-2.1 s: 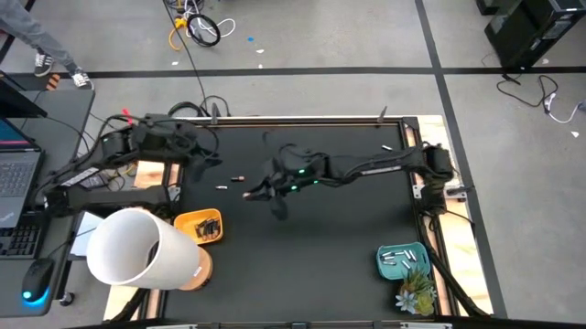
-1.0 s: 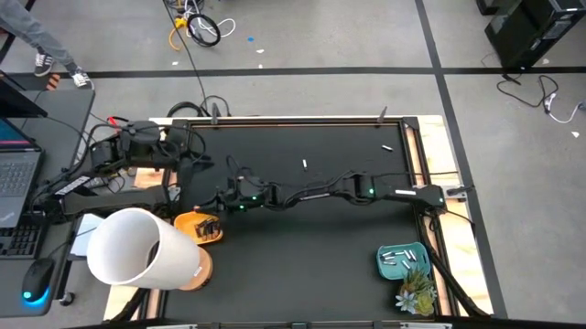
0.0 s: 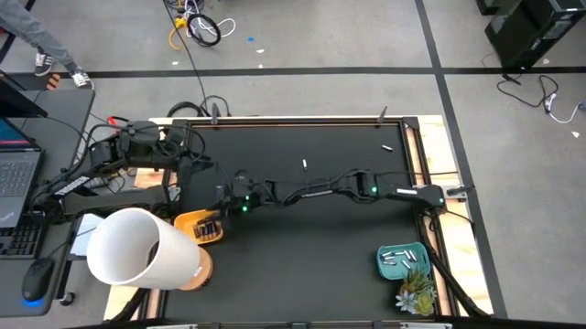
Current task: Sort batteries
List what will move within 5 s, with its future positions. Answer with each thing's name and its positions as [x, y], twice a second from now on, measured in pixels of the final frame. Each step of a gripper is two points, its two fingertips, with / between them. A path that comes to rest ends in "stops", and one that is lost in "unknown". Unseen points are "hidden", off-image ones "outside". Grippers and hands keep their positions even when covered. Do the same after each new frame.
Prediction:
robot's left gripper: [211, 159]/[214, 164] [216, 157]/[220, 163] [236, 172]/[240, 178] [248, 163]/[253, 166] [244, 162]/[250, 165] [244, 156]/[250, 160] [241, 157]/[246, 161] [225, 167]/[229, 174] [213, 180]/[218, 190] [218, 186]/[227, 190] [216, 187]/[226, 187]
robot's right gripper: [205, 218]/[206, 211] [252, 189]/[255, 182] [293, 187]/[294, 182] [299, 155]/[299, 153] [298, 145]/[298, 144] [308, 132]/[308, 131] [322, 154]/[322, 153] [333, 157]/[334, 156] stops

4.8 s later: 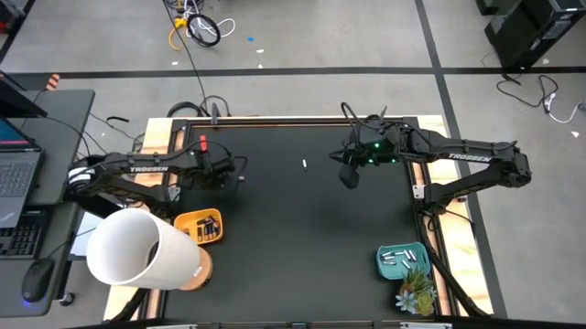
robot's left gripper: [213, 190]/[223, 191] [220, 188]/[231, 185] [223, 192]/[233, 188] [210, 187]/[221, 187] [215, 184]/[223, 189] [236, 174]/[244, 179] [263, 152]/[270, 156] [272, 133]/[276, 137] [272, 132]/[276, 136] [272, 132]/[276, 136] [267, 120]/[270, 121]
robot's right gripper: [330, 157]/[330, 157] [330, 159]/[330, 159] [331, 162]/[331, 162] [321, 160]/[321, 160] [319, 160]/[319, 160] [316, 147]/[316, 147] [316, 148]/[316, 148] [314, 145]/[314, 145] stops

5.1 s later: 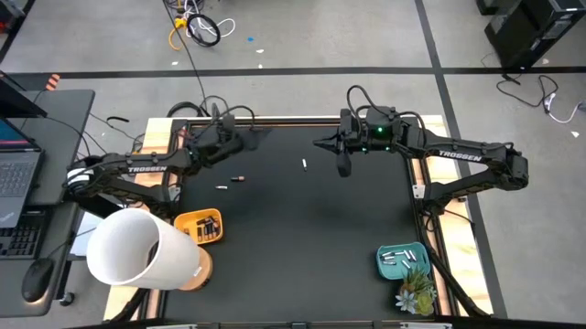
robot's left gripper: [270, 125]/[272, 125] [279, 145]/[281, 143] [256, 168]/[262, 172] [237, 173]/[240, 183] [234, 171]/[236, 183] [234, 174]/[237, 186] [233, 179]/[237, 189] [234, 183]/[235, 185] [240, 169]/[241, 171] [234, 172]/[235, 174] [206, 208]/[208, 210]
robot's right gripper: [314, 143]/[314, 143] [315, 142]/[315, 142] [315, 150]/[315, 150] [314, 157]/[314, 157] [312, 165]/[312, 165] [312, 166]/[312, 166] [311, 165]/[311, 165] [311, 164]/[311, 164] [311, 163]/[311, 163] [312, 158]/[312, 158] [314, 142]/[314, 142]

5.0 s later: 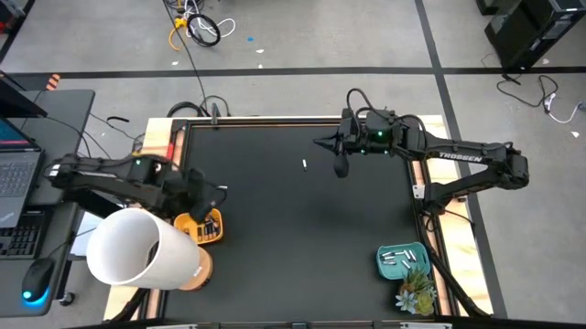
robot's left gripper: [206, 208]/[208, 210] [196, 236]/[200, 238] [209, 227]/[216, 230] [221, 195]/[228, 198] [222, 189]/[231, 191] [220, 179]/[230, 181] [227, 175]/[231, 183] [220, 183]/[219, 193] [219, 180]/[218, 190] [221, 183]/[220, 192] [222, 185]/[222, 187]

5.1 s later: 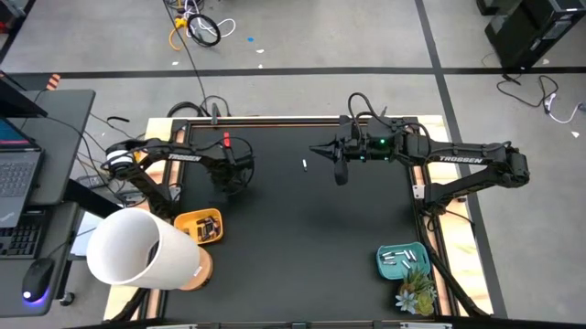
small silver battery: hidden hidden hidden hidden hidden [316, 125] hidden hidden [350, 170] hidden hidden
robot's left gripper: [222, 185]/[222, 186] [230, 175]/[230, 176] [274, 149]/[274, 150] [293, 118]/[293, 119] [301, 112]/[301, 113] [324, 118]/[324, 120] [323, 125]/[323, 126] [318, 120]/[321, 127] [300, 121]/[305, 128] [306, 157]/[308, 166] [308, 174]/[310, 184]
robot's right gripper: [310, 149]/[310, 149] [310, 147]/[310, 147] [311, 147]/[311, 144] [313, 131]/[314, 124] [314, 127]/[315, 120] [313, 128]/[315, 123] [314, 131]/[315, 129] [317, 130]/[317, 129] [340, 163]/[340, 161] [384, 240]/[384, 239] [403, 256]/[403, 255]

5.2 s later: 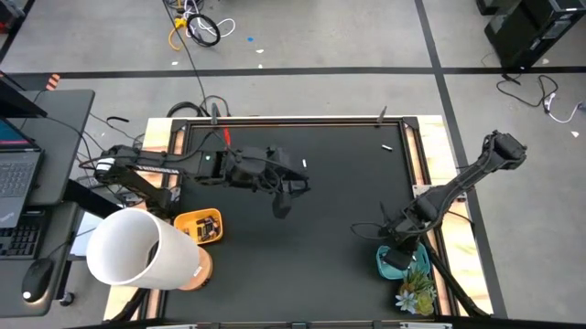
robot's left gripper: [308, 177]/[310, 187] [308, 177]/[310, 187] [311, 173]/[313, 183] [307, 144]/[312, 153] [302, 116]/[308, 123] [302, 115]/[308, 122] [303, 123]/[308, 129] [299, 128]/[304, 133] [299, 128]/[304, 133] [299, 129]/[305, 134] [312, 129]/[317, 133]
robot's right gripper: [401, 263]/[402, 262] [411, 267]/[413, 264] [396, 249]/[398, 245] [369, 192]/[372, 189] [361, 166]/[363, 163] [364, 149]/[366, 145] [377, 147]/[379, 143] [383, 134]/[386, 130] [381, 130]/[385, 128] [376, 143]/[379, 140] [371, 143]/[375, 141]

